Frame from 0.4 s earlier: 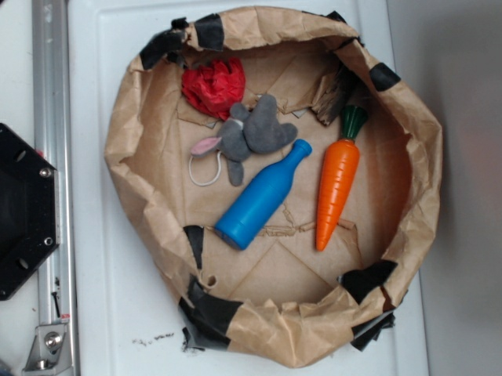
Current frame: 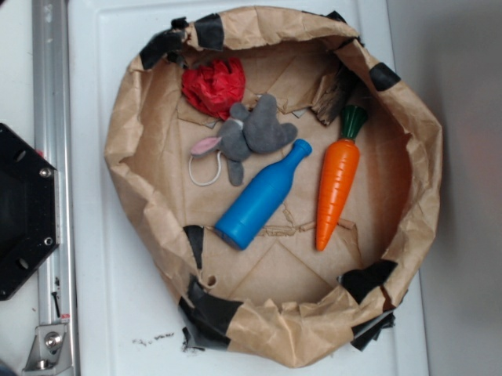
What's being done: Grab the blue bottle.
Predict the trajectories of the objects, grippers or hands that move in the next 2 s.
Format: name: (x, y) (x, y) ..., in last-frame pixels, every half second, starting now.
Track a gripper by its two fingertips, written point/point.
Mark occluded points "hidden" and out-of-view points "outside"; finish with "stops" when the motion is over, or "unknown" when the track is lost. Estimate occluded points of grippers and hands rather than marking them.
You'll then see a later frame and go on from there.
blue plastic bottle: (261, 197) (261, 197) (261, 197) (268, 203) (278, 202)
black robot gripper: outside (153, 168)/(182, 223) (226, 174)/(259, 230) (248, 192)/(271, 222) (256, 197)/(278, 224)

